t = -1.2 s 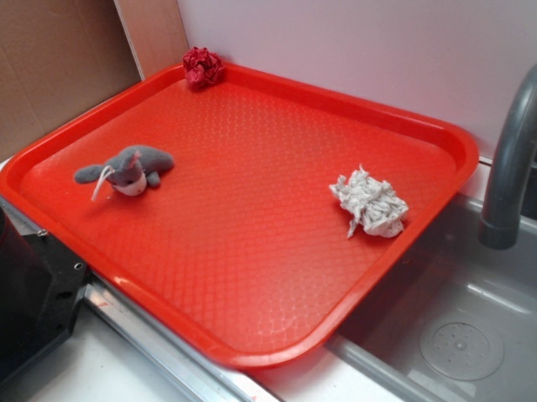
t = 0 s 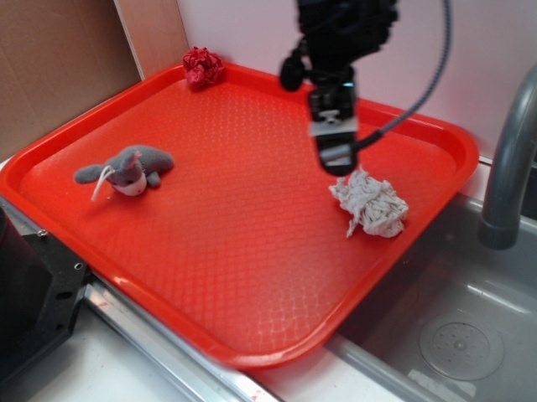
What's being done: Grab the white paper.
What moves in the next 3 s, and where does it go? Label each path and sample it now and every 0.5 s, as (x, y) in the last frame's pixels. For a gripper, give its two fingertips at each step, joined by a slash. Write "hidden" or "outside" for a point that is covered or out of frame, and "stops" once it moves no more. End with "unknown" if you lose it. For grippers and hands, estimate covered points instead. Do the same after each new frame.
crumpled white paper: (372, 203) (372, 203) (372, 203) (379, 205) (335, 144) (224, 67) (86, 19)
black robot gripper: (340, 172)/(346, 130) (332, 204)/(374, 157) (319, 219)/(368, 169) (338, 242)/(383, 191) (313, 186)/(337, 147) (224, 102)/(227, 76) (103, 37)/(91, 25)

